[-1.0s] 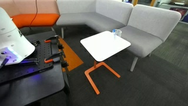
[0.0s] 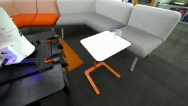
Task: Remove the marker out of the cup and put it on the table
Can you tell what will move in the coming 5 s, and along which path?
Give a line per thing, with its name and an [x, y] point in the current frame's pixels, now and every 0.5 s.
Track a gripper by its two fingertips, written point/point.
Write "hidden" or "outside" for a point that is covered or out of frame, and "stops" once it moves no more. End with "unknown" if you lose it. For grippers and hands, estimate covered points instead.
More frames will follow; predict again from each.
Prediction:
gripper: outside [87, 6]/[86, 1] [104, 20]/[105, 15] [112, 20]/[112, 15] [113, 21]/[114, 16] [114, 24]/[115, 21] [116, 28]/[118, 25] [116, 31]/[118, 29] [115, 32]/[116, 30] [114, 34]/[116, 32] [114, 33]/[115, 32]

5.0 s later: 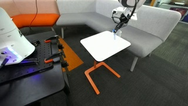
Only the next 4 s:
blue and white marker: [115, 34] [115, 34] [117, 33] [119, 26] [116, 25] [109, 31] [106, 41] [104, 45] [102, 47]
gripper: [114, 33]/[115, 32] [114, 33]/[115, 31] [116, 31]/[117, 30] [119, 23]/[119, 23] [117, 20]/[117, 20] [108, 28]/[109, 28] [104, 39]/[105, 39] [104, 42]/[105, 41] [102, 41]/[106, 40]

